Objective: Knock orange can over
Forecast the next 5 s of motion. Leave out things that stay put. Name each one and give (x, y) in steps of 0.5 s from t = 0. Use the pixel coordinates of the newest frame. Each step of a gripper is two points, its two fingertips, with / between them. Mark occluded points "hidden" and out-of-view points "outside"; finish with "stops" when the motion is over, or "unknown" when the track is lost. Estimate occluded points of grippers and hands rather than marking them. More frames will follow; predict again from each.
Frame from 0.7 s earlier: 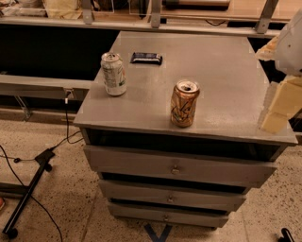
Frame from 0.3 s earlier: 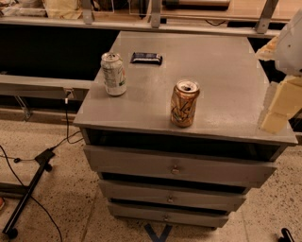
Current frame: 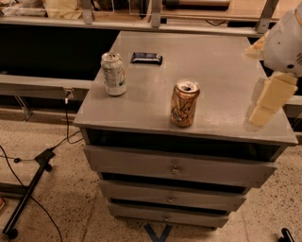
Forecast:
orange soda can: (184, 104) (184, 104) (184, 104) (184, 104) (184, 104) (184, 104) (184, 104) (184, 102) (183, 100) (180, 95) (179, 85)
robot gripper: (251, 128)/(244, 53) (221, 121)/(211, 53) (208, 120)/(197, 56) (200, 123)/(190, 63) (183, 130)/(178, 78) (185, 132)/(180, 85) (187, 135)/(183, 91) (181, 129)/(179, 95) (175, 122)/(175, 99) (173, 117)/(173, 95) (174, 108)/(173, 86)

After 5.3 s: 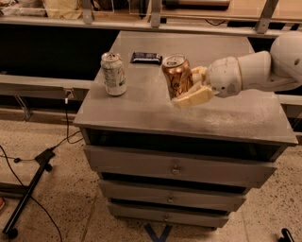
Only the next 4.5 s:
orange soda can: (178, 78) (186, 73) (193, 68) (205, 68) (227, 78) (232, 85) (236, 93) (236, 97) (236, 95) (236, 98)
robot gripper: (174, 103)/(172, 79) (187, 97)/(185, 75) (200, 91)/(197, 70) (217, 89)/(213, 69) (239, 96)/(235, 76) (243, 103)/(238, 82) (246, 109)/(241, 89) (255, 117)/(242, 81) (270, 118)/(251, 72) (280, 114)/(258, 66)

